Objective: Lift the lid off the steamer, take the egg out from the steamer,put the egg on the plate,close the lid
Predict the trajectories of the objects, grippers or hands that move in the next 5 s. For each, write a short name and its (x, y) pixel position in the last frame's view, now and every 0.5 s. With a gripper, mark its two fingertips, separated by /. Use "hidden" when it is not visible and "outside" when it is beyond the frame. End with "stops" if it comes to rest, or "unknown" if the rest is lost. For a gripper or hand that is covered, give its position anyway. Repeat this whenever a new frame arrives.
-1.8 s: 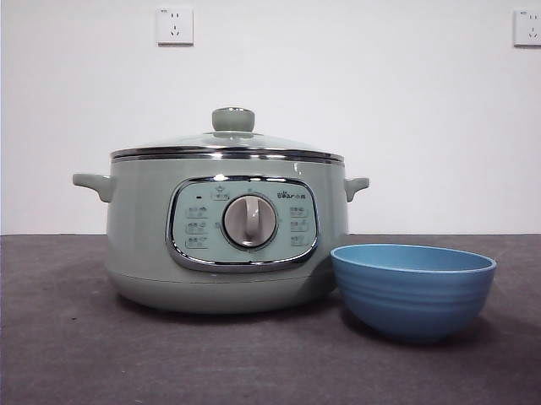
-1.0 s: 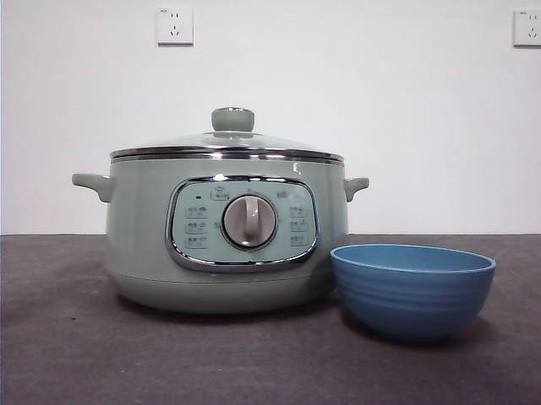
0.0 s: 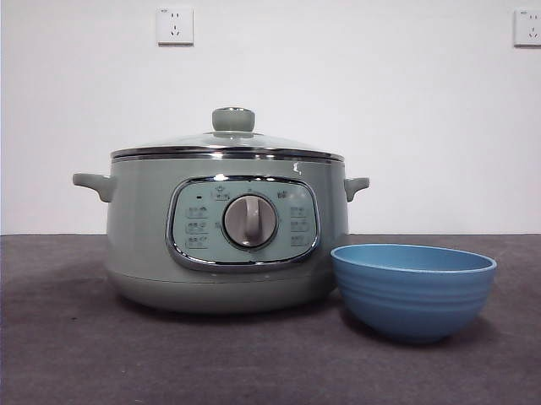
glass lid with green knob: (227, 143) (227, 143) (227, 143) (227, 143) (227, 143) (227, 143) (225, 137) (221, 124) hidden hidden hidden
left gripper: outside outside outside outside (179, 76)/(229, 41) (217, 121)/(262, 106) (219, 122)/(254, 117) (211, 101)/(246, 96) outside outside outside
right gripper: outside outside outside outside (465, 0)/(489, 10) (448, 0)/(489, 15) (447, 0)/(487, 14) (437, 0)/(480, 15) (389, 6)/(444, 40) (286, 83)/(343, 112) (198, 139)/(258, 165)

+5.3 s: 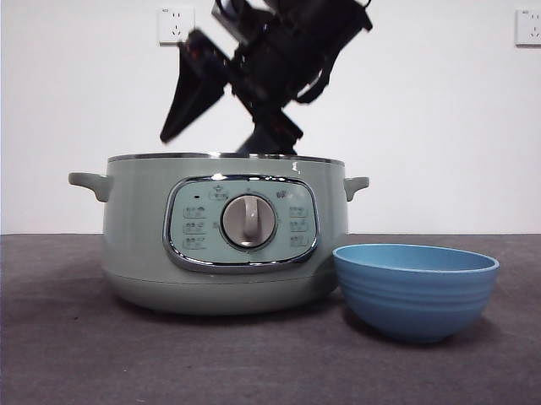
glass lid with green knob: hidden hidden hidden hidden hidden hidden hidden hidden (114, 2) (159, 27) (174, 36)
brown egg: hidden hidden hidden hidden hidden hidden hidden (260, 100) (413, 73) (413, 219) hidden
right gripper: (164, 140)/(227, 167) (161, 193)/(217, 211) (162, 214)/(210, 226) (176, 210)/(204, 220) (167, 215)/(202, 225) (177, 224)/(208, 230) (206, 166)/(240, 173) (242, 92)/(281, 100) (396, 67)/(440, 63) (389, 245)/(431, 240) (371, 274)/(423, 273)

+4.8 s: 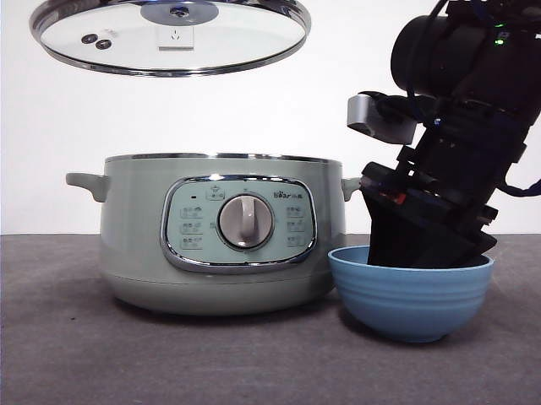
glass lid with green knob: (171, 30) (180, 47) (218, 135) (225, 143) stops
brown egg: hidden (423, 290) (394, 289) hidden hidden hidden hidden hidden hidden hidden hidden
left gripper: outside (170, 17)/(212, 11) (213, 121)/(250, 118) (219, 130)/(257, 127) (199, 104)/(245, 94) (158, 26)/(205, 0) outside outside outside outside outside
right gripper: (379, 297)/(423, 292) (360, 231)/(425, 238) (428, 0)/(481, 33) (448, 0)/(493, 28) (450, 0)/(494, 30) (460, 4)/(497, 35) (472, 19)/(491, 35) (478, 27)/(489, 35) stops

